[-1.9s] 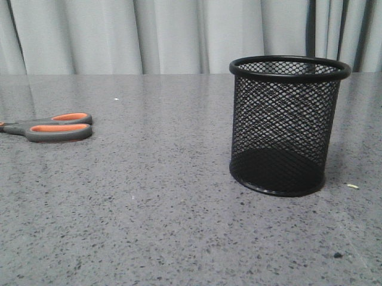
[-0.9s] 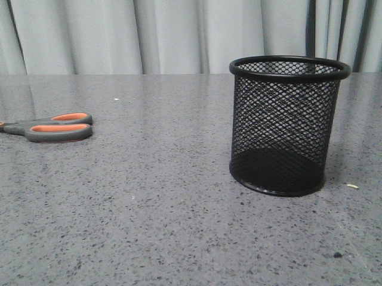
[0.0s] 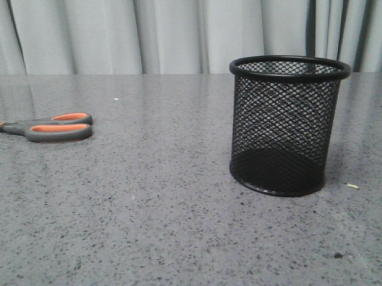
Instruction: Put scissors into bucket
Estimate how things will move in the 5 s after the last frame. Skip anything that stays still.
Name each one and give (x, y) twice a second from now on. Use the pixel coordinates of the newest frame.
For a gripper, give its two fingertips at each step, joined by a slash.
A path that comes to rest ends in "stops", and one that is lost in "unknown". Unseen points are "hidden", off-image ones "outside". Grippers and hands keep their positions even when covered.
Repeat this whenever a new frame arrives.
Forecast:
robot's left gripper: outside outside outside outside outside (0, 94)/outside (16, 120)/outside (12, 126)/outside (25, 75)/(18, 80) outside outside

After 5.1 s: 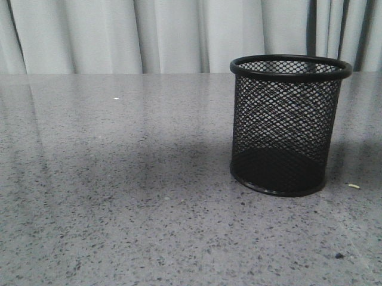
grey and orange scissors: hidden hidden hidden hidden (278, 3) (296, 19) (331, 34) (328, 59) (322, 70) stops

